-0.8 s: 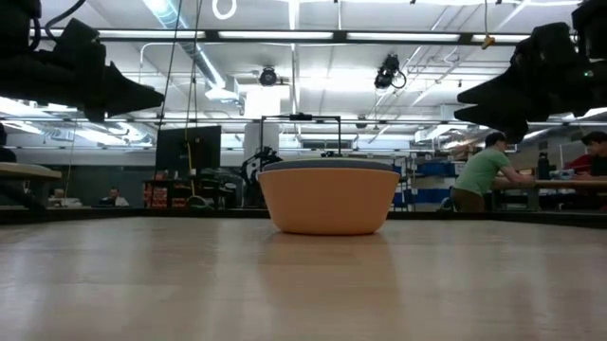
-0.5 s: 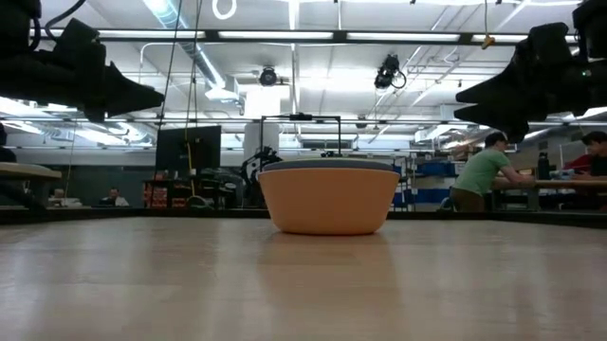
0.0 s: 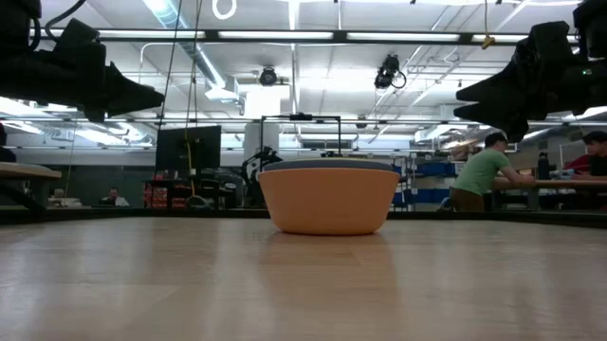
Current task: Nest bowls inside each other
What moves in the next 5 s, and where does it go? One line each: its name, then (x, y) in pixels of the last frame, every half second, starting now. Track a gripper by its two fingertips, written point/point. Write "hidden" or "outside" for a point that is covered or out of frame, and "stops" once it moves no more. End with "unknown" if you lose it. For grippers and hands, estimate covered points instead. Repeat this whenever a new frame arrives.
robot's left gripper: (159, 102)/(162, 98) (159, 102)/(162, 98) (159, 102)/(162, 98) (125, 121)/(136, 119) (157, 103)/(160, 101) (160, 91)/(156, 87) stops
robot's right gripper: (456, 98)/(454, 113) (458, 111)/(455, 119) stops

